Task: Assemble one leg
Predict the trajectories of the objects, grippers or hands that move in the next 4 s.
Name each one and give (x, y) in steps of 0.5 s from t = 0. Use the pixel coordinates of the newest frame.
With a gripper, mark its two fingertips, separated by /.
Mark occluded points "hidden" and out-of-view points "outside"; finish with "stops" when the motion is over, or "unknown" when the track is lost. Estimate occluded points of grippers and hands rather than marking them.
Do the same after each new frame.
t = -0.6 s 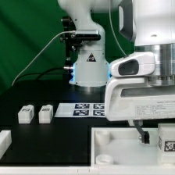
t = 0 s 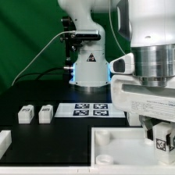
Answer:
white table leg with markers: (165, 144) (167, 144) (169, 145) (169, 145) (169, 145) (168, 145) (168, 145) (165, 145) (159, 145)
white square tabletop: (133, 149) (133, 149) (133, 149) (133, 149) (133, 148) (133, 147) (133, 145) (132, 146) (130, 148)
robot gripper: (151, 137)/(169, 143) (155, 135)/(172, 145) (158, 134)/(173, 148) (151, 137)/(173, 144) (148, 139)/(173, 142) (155, 139)/(172, 145) (162, 139)/(169, 148) (163, 139)/(165, 149) (159, 139)/(160, 148)

